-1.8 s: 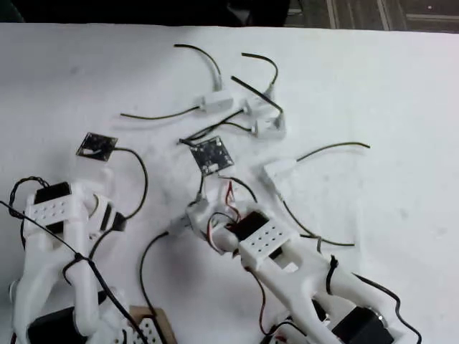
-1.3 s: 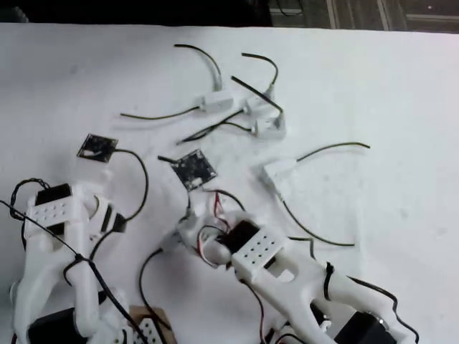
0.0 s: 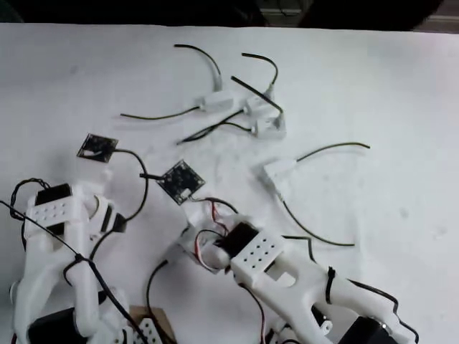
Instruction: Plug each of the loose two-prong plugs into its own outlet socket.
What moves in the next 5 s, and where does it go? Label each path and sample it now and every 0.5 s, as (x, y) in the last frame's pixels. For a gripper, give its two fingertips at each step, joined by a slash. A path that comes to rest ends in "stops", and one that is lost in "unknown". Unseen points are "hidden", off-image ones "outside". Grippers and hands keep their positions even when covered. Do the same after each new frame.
white outlet socket with cord: (181, 249) (189, 234) (194, 226) (187, 224) (175, 219) (173, 218) (173, 218) (173, 218) (173, 218) (185, 201) (187, 187)
white two-prong plug with cord: (191, 229) (200, 210) (204, 200) (207, 201) (212, 203) (236, 181) (259, 170) (272, 167) (280, 166) (284, 165) (285, 165)
left gripper: (123, 231)/(118, 229) (123, 231)/(118, 229) (123, 231)/(118, 229) (123, 231)/(118, 229) (123, 231)/(118, 229) (105, 216)/(101, 212) (124, 214)/(122, 207) (143, 202)/(142, 191) (152, 196)/(150, 182) (158, 189)/(150, 178) (161, 196)/(147, 185)
right gripper: (186, 235)/(195, 226) (194, 218)/(204, 209) (197, 208)/(208, 200) (201, 209)/(211, 201) (206, 210)/(217, 203) (229, 188)/(243, 183) (251, 176)/(267, 174) (265, 173)/(280, 172) (271, 172)/(287, 171) (275, 171)/(291, 171) (276, 171)/(292, 171)

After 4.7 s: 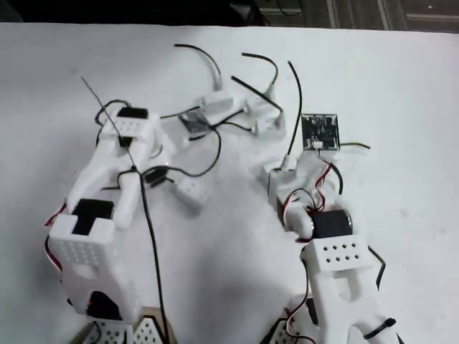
white outlet socket with cord: (191, 192) (185, 183) (179, 174) stops
white two-prong plug with cord: (285, 165) (285, 165) (285, 165) (254, 164) (200, 159) (184, 178) (208, 180) (206, 190) (196, 203) (187, 213) (189, 207)
left gripper: (160, 186)/(150, 176) (162, 202)/(145, 191) (165, 218)/(140, 206) (137, 209)/(106, 201) (129, 222)/(98, 213) (139, 179)/(125, 176) (143, 155)/(136, 153) (154, 159)/(149, 158) (168, 168)/(162, 168) (172, 175)/(167, 176) (142, 171)/(136, 173)
right gripper: (276, 171)/(292, 171) (276, 171)/(292, 171) (276, 171)/(292, 171) (246, 167)/(263, 165) (193, 162)/(209, 156) (177, 181)/(191, 174) (200, 181)/(214, 175) (198, 193)/(212, 185) (188, 207)/(202, 198) (180, 218)/(193, 207) (180, 210)/(195, 200)

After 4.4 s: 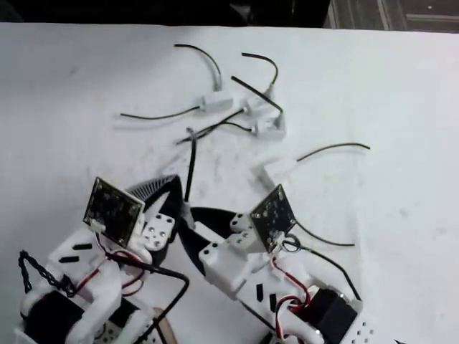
white outlet socket with cord: (176, 173) (176, 173) (176, 173) (176, 173) (176, 173) (178, 173) (180, 173) (181, 179) (182, 188) stops
white two-prong plug with cord: (187, 214) (188, 208) (189, 202) (186, 187) (175, 160) (185, 156) (188, 157) (190, 165) (189, 174) stops
left gripper: (179, 176)/(173, 177) (148, 171)/(142, 173) (117, 167)/(112, 170) (96, 166)/(90, 169) (88, 169)/(82, 171) stops
right gripper: (180, 219)/(193, 209) (180, 211)/(194, 202) (181, 203)/(196, 195) (177, 188)/(192, 181) (168, 162)/(181, 157) (179, 157)/(192, 153) (182, 158)/(195, 153) (184, 169)/(195, 163) (184, 179)/(194, 171) stops

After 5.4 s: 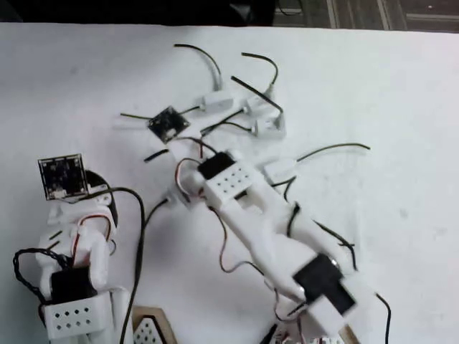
left gripper: (90, 171)/(84, 173) (90, 169)/(84, 171) (94, 169)/(89, 171) (111, 173)/(105, 174) (126, 178)/(120, 178) (126, 179)/(120, 180) (142, 210)/(136, 209) (143, 221)/(138, 219) (144, 228)/(138, 226) stops
right gripper: (184, 185)/(201, 170) (213, 196)/(230, 182) (246, 207)/(262, 199) (269, 218)/(280, 217) (268, 230)/(276, 228) (268, 241)/(274, 239) (268, 241)/(274, 239) (275, 239)/(282, 238) (280, 238)/(286, 237) stops

